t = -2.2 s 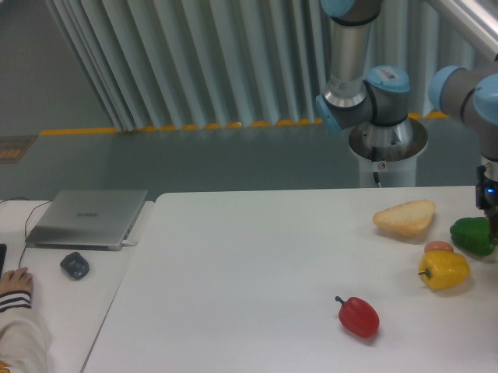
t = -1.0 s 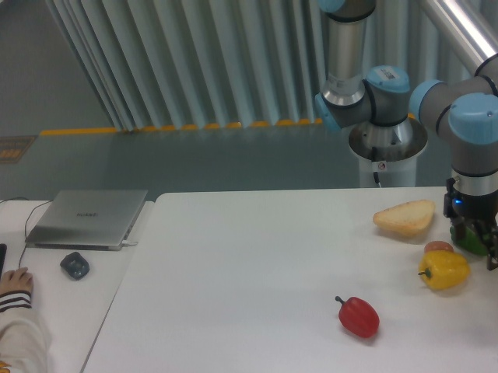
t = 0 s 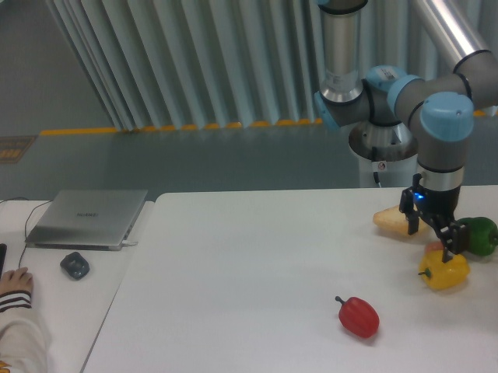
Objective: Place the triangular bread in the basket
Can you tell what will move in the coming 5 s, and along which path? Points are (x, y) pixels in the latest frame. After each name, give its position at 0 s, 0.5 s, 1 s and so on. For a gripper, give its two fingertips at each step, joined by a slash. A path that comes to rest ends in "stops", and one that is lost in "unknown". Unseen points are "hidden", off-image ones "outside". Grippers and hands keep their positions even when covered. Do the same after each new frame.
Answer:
triangular bread: (406, 218) (406, 218) (406, 218) (406, 218) (406, 215) (406, 213) (405, 214) (415, 209) (456, 228) (496, 248) hidden
gripper: (445, 258)/(413, 233) (418, 236)/(393, 209) (401, 236)/(381, 207) (404, 233)/(387, 204) (400, 232)/(384, 203) (397, 229)/(391, 217) (398, 220)/(397, 219) (406, 213)/(406, 212) (465, 219)/(465, 218) outside outside

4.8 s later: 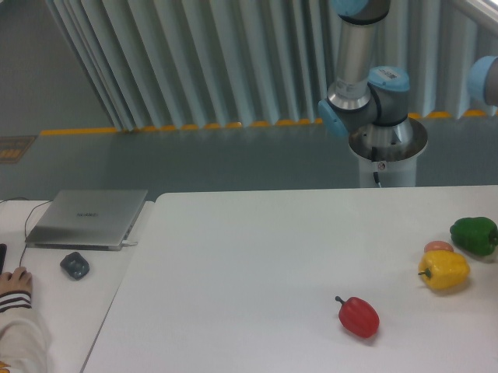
gripper: outside outside outside outside outside outside (478, 262)/(449, 232) (457, 264)/(429, 234) (418, 263)/(398, 232) (400, 266)/(382, 235) (393, 263)/(377, 232)

